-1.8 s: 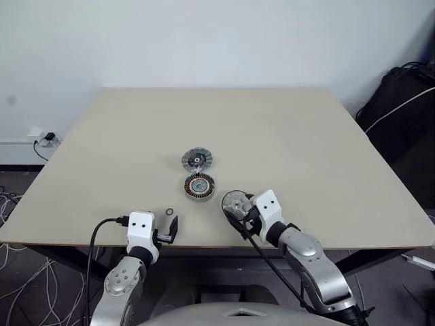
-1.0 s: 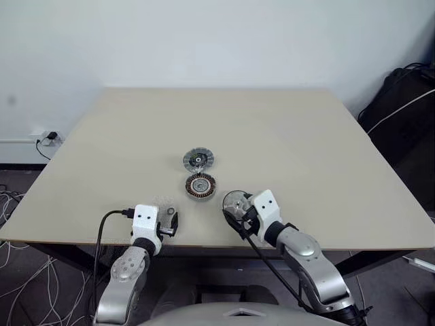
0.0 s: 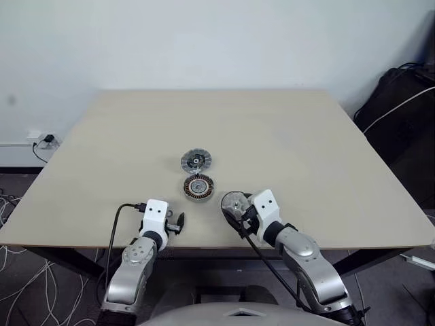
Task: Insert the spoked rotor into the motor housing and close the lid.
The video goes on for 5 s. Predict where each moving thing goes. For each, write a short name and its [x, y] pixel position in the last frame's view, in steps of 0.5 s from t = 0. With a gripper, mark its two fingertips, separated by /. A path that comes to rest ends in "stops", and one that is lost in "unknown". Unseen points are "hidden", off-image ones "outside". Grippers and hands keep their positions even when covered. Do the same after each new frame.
small black ring: [169, 213] [169, 213] [173, 210] [186, 194] [195, 185] [199, 185] [199, 185] [199, 185] [199, 185] hidden hidden
left gripper: [152, 211]/[184, 212] [162, 211]/[178, 211] [170, 208]/[176, 208] [183, 193]/[189, 193] [193, 183]/[198, 184] [196, 183]/[201, 183] [195, 185]/[200, 185] [183, 196]/[188, 196] [170, 205]/[174, 205] [171, 204]/[175, 204] [172, 203]/[176, 203]
right gripper: [222, 209]/[245, 194] [222, 207]/[244, 192] [222, 206]/[244, 191] [222, 206]/[244, 190] [222, 205]/[244, 190] [222, 204]/[244, 190] [222, 203]/[242, 190] [218, 196]/[230, 188] [203, 187]/[207, 183] [196, 185]/[201, 182] [190, 184]/[194, 182]

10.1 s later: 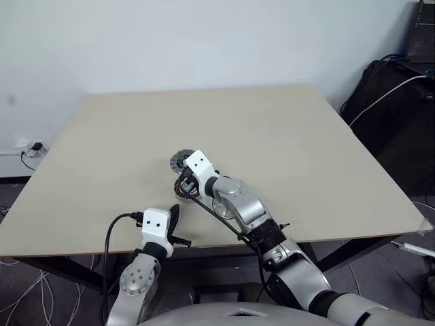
silver spoked rotor: [226, 204] [226, 204] [226, 204] [229, 205] [230, 204] [230, 204] [229, 205] [221, 182] [199, 184] [189, 184] [187, 184]
right gripper: [181, 179]/[186, 176] [183, 180]/[188, 178] [184, 182]/[189, 179] [221, 182]/[226, 178] [236, 194]/[255, 191] [232, 202]/[237, 208] [237, 210]/[241, 214] [229, 189]/[233, 194] [208, 189]/[212, 192] [197, 189]/[201, 192] [195, 188]/[198, 192]

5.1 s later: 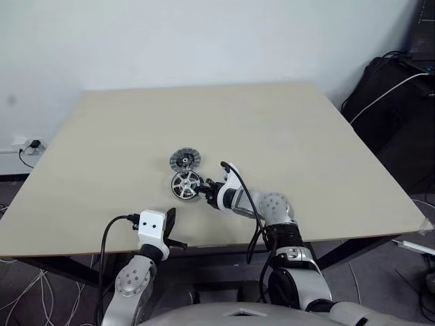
right gripper: [194, 188]/[198, 192] [193, 187]/[196, 191] [192, 185]/[196, 189] [191, 182]/[195, 187] [189, 175]/[199, 183] [190, 170]/[203, 167] [176, 179]/[182, 175] [179, 186]/[184, 177] [184, 193]/[187, 179] [188, 200]/[190, 179] [186, 202]/[189, 175]

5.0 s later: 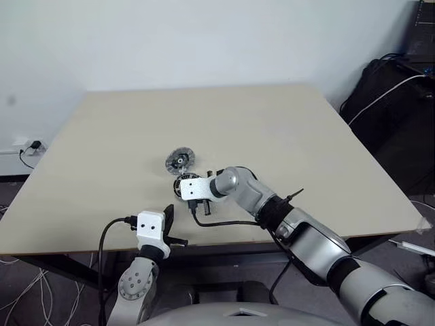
silver spoked rotor: [188, 185] [197, 188] [226, 199] [230, 200] [229, 202] [229, 201] [228, 201] [231, 200] [237, 198] [232, 202] [217, 204]
motor housing with copper coils: [188, 187] [197, 190] [226, 201] [230, 202] [229, 204] [229, 203] [228, 203] [231, 202] [236, 201] [231, 205] [217, 206]
round gray motor lid: [180, 161] [196, 164] [239, 177] [247, 179] [246, 181] [245, 180] [244, 179] [251, 183] [265, 189] [260, 196] [239, 198]
left gripper: [169, 204]/[173, 204] [169, 204]/[173, 204] [173, 207]/[177, 207] [176, 206]/[180, 206] [175, 208]/[179, 208] stops
right gripper: [186, 202]/[189, 175] [193, 203]/[200, 175] [219, 212]/[235, 189] [220, 211]/[241, 190] [199, 207]/[229, 183] [218, 215]/[231, 188] [228, 219]/[229, 190] [229, 217]/[235, 189] [228, 212]/[246, 188] [222, 215]/[241, 192] [190, 202]/[215, 190]

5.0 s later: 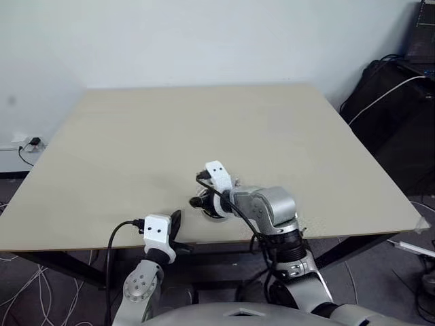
round gray motor lid: [239, 198] [241, 199] [240, 198] [243, 198] [231, 198] [222, 200] stops
right gripper: [190, 202]/[215, 190] [222, 147]/[238, 124] [271, 199]/[278, 192] [247, 200]/[251, 197] [224, 198]/[228, 195] [201, 204]/[205, 200] [202, 203]/[206, 199] [212, 193]/[219, 185] [211, 206]/[229, 189] [212, 206]/[228, 192] [211, 206]/[228, 192]

